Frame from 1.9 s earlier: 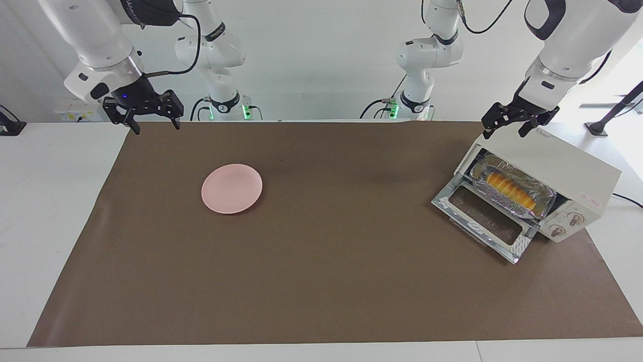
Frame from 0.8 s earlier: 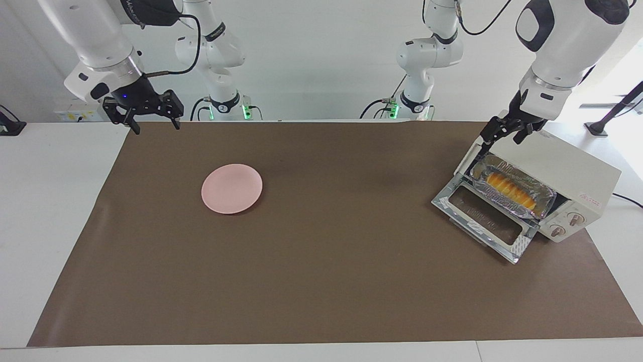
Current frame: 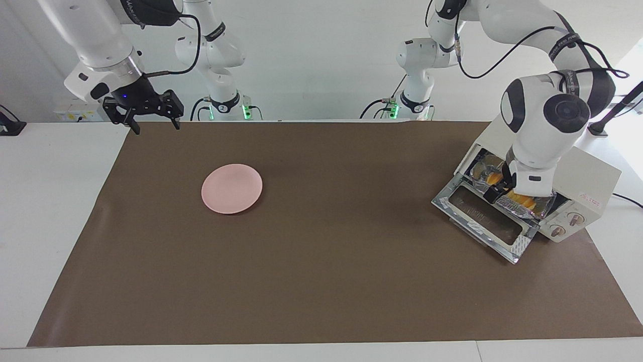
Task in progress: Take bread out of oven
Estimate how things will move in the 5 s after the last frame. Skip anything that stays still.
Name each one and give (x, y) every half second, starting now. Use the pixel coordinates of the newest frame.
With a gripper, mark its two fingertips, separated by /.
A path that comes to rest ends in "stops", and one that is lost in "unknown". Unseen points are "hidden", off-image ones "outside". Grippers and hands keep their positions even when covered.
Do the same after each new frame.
foil tray: (513, 187) (513, 187) (513, 187) (513, 187) (513, 187) (513, 188) (514, 190) (508, 198) (476, 212) (414, 224) (359, 228)
yellow bread loaf: (511, 191) (511, 191) (511, 191) (511, 191) (511, 191) (511, 193) (511, 195) (505, 201) (471, 216) (408, 231) (352, 234)
robot's left gripper: (494, 199)/(518, 181) (493, 213)/(515, 192) (485, 211)/(506, 190) (484, 207)/(503, 187) (488, 203)/(500, 190) (495, 196)/(495, 196) (497, 196)/(497, 196) (491, 201)/(491, 201) (454, 211)/(455, 210) (391, 219)/(391, 219) (333, 226)/(333, 226)

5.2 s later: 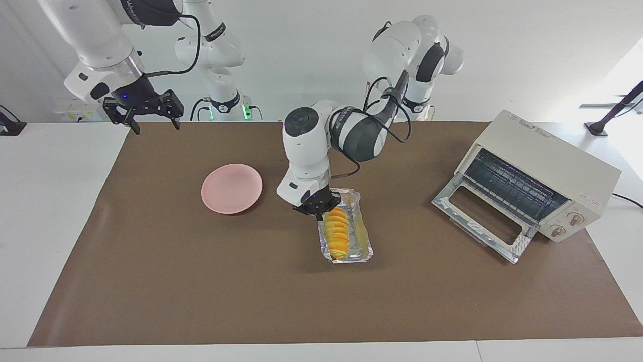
foil tray: (344, 226) (337, 230) (332, 234) (328, 235) stops
yellow bread loaf: (337, 232) (331, 236) (326, 240) stops
robot's left gripper: (319, 220)/(320, 220) (309, 226)/(310, 226) (308, 228)/(311, 227) (291, 223)/(319, 219) (342, 210)/(376, 203) (457, 179)/(492, 174) (491, 141)/(523, 135) (499, 137)/(530, 131) (485, 139)/(518, 135) (484, 139)/(515, 135) (480, 139)/(511, 136)
robot's right gripper: (139, 131)/(176, 127) (138, 131)/(175, 127) (138, 131)/(175, 127) (139, 131)/(176, 127) (167, 135)/(204, 132) (226, 172)/(259, 171) (266, 197)/(296, 200) (281, 223)/(311, 227) (282, 230)/(311, 233) (285, 235)/(313, 236) (296, 239)/(307, 240)

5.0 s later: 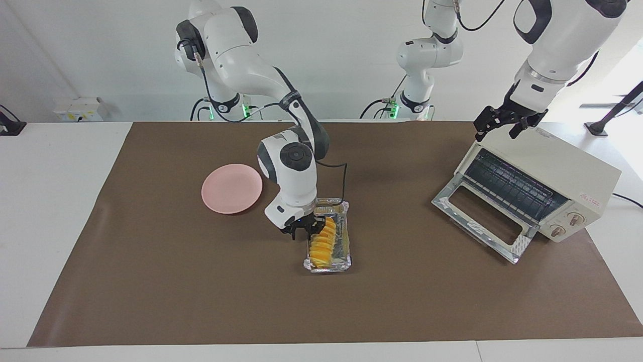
foil tray: (327, 235) (320, 236) (279, 248) (237, 259) (223, 265) stops
yellow bread loaf: (323, 241) (315, 243) (274, 254) (234, 265) (221, 272) (223, 272) (220, 273) (220, 273) (220, 272) (220, 267) (217, 254)
robot's right gripper: (298, 239)/(306, 240) (300, 238)/(300, 238) (259, 243)/(259, 243) (207, 263)/(208, 263) (204, 272)/(206, 271) (187, 263)/(210, 258) (199, 265)/(228, 259) (204, 276)/(231, 270) (215, 277)/(221, 276) (216, 271)/(217, 270) (211, 260)/(213, 260)

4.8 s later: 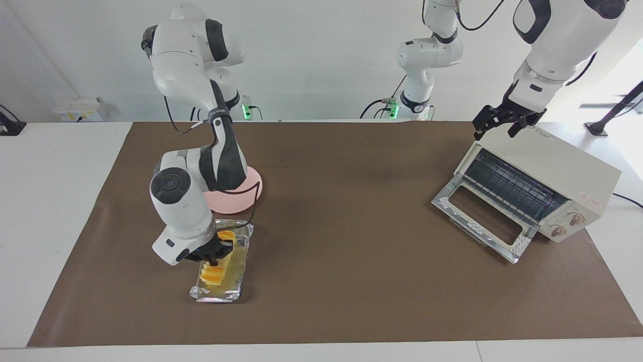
yellow bread loaf: (218, 258) (214, 245) (211, 197) (231, 190) (241, 191) stops
robot's right gripper: (212, 261)/(213, 261) (208, 243)/(210, 243) (207, 200)/(208, 200) (227, 190)/(228, 189) (237, 192)/(239, 192) (235, 193)/(240, 193) (211, 179)/(238, 177) (174, 164)/(209, 159) (151, 138)/(189, 134) (142, 139)/(179, 134) (135, 137)/(173, 133)

